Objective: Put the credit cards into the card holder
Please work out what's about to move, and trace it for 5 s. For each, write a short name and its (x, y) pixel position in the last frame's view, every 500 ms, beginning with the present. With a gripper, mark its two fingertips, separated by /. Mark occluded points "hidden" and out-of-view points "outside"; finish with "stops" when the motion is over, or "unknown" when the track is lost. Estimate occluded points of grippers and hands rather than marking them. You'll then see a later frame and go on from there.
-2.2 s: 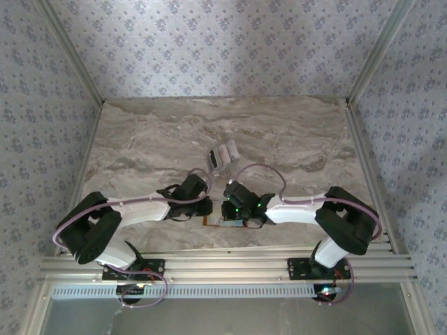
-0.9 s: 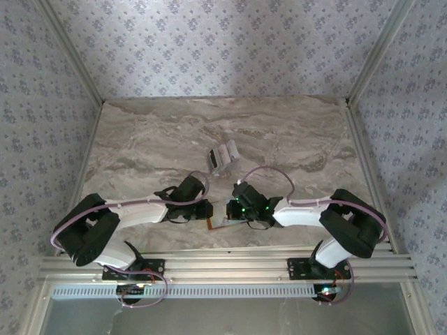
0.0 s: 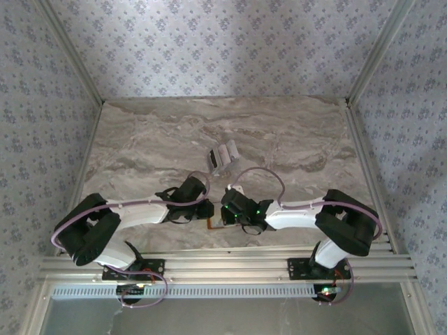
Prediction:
robot's right gripper: (223, 213)/(226, 212) (227, 206)/(233, 205) (234, 207)/(241, 205) (233, 208)/(240, 205) (237, 205)/(238, 205) (231, 203)/(233, 203) (217, 206)/(224, 204) (214, 206)/(224, 203) (229, 207)/(236, 205) (234, 212)/(244, 210) (233, 216)/(242, 214)

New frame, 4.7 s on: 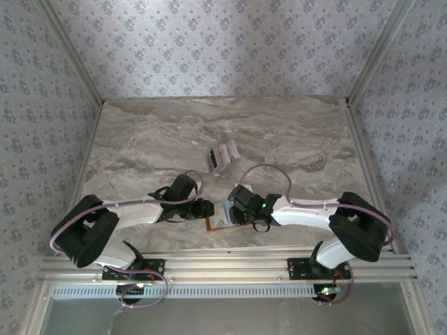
brown leather card holder: (228, 214) (228, 214) (228, 213) (226, 212) (220, 211) stops
white patterned credit card: (219, 215) (219, 215) (219, 214) (216, 214) (210, 213) (205, 213) (204, 214) (204, 214) stops
robot's left gripper: (207, 213)/(214, 212) (208, 213)/(214, 212) (209, 213)/(215, 212) (208, 213)/(215, 211) (198, 211)/(206, 208) (195, 211)/(202, 206) (191, 209)/(194, 207) (192, 211)/(192, 211) (194, 207)/(194, 207) (198, 206)/(198, 206) (191, 193)/(193, 192)
robot's right gripper: (234, 215)/(244, 213) (234, 215)/(242, 213) (232, 214)/(240, 212) (215, 213)/(224, 210) (206, 210)/(218, 207) (206, 212)/(218, 209) (209, 217)/(220, 214) (201, 220)/(213, 216) (196, 221)/(208, 216) (204, 216)/(218, 211) (219, 197)/(233, 193)

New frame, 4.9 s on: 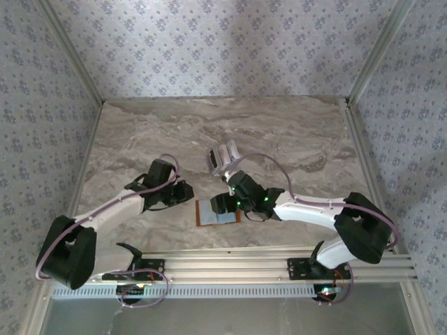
robot's right gripper: (213, 203)/(227, 199) (230, 163)/(243, 163) (230, 149)/(242, 148) (225, 150)/(236, 150) (227, 150)/(238, 149) (226, 149)/(238, 149) (227, 150)/(238, 149) (227, 149)/(239, 149) (225, 151)/(236, 150) (221, 153)/(232, 151) (219, 153)/(230, 151)

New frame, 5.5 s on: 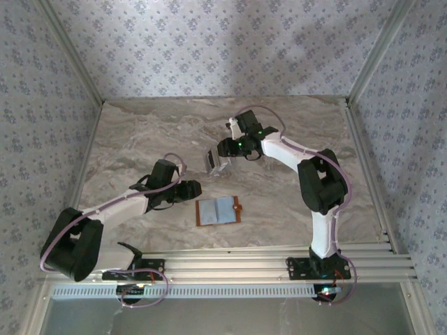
white patterned credit card: (222, 154) (223, 154) (225, 152) (230, 150) (236, 148) (244, 151) (252, 174) (242, 190) (235, 202) (228, 209) (223, 211)
robot's left gripper: (191, 193)/(201, 190) (191, 193)/(201, 190) (191, 193)/(201, 190) (191, 193)/(201, 190) (189, 194)/(200, 191) (188, 195)/(201, 192) (189, 196)/(203, 194) (186, 198)/(200, 197) (192, 200)/(206, 201) stops
robot's right gripper: (220, 152)/(229, 152) (221, 150)/(227, 150) (225, 149)/(227, 149) (233, 148)/(234, 148) (239, 142)/(240, 142) (247, 146)/(248, 146) (256, 173)/(256, 173) (247, 188)/(247, 188) (239, 201)/(239, 201) (231, 207)/(231, 207) (227, 209)/(228, 209)

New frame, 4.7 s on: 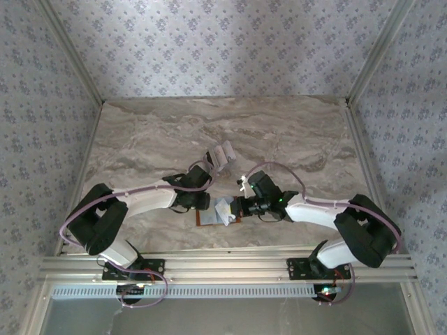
white patterned credit card: (225, 211) (222, 211) (219, 210) (218, 209) (219, 209) (223, 210) (221, 212) (220, 213) (218, 211) (216, 211) (214, 211)
robot's right gripper: (230, 210)/(230, 209) (227, 209)/(227, 209) (224, 209)/(224, 209) (223, 206)/(224, 206) (224, 205)/(225, 205) (229, 208)/(230, 208) (227, 211)/(228, 211) (225, 211)/(226, 211) (224, 208)/(224, 208) (219, 211)/(219, 211) (217, 211)/(218, 211)

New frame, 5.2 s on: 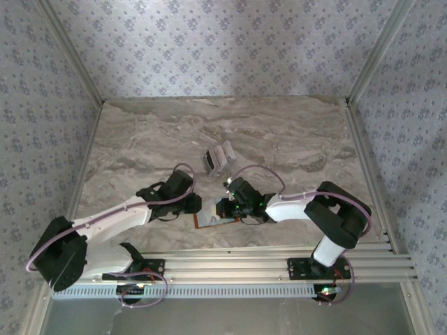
robot's left gripper: (194, 204)/(199, 204) (193, 213)/(193, 213) (196, 214)/(196, 214) stops
robot's right gripper: (217, 210)/(217, 210) (216, 211)/(217, 211) (214, 212)/(215, 212) (210, 215)/(216, 213) (218, 209)/(227, 207) (220, 198)/(227, 195) (224, 204)/(232, 200) (223, 203)/(225, 203) (222, 204)/(223, 204) (208, 208)/(214, 206) (206, 214)/(216, 212)

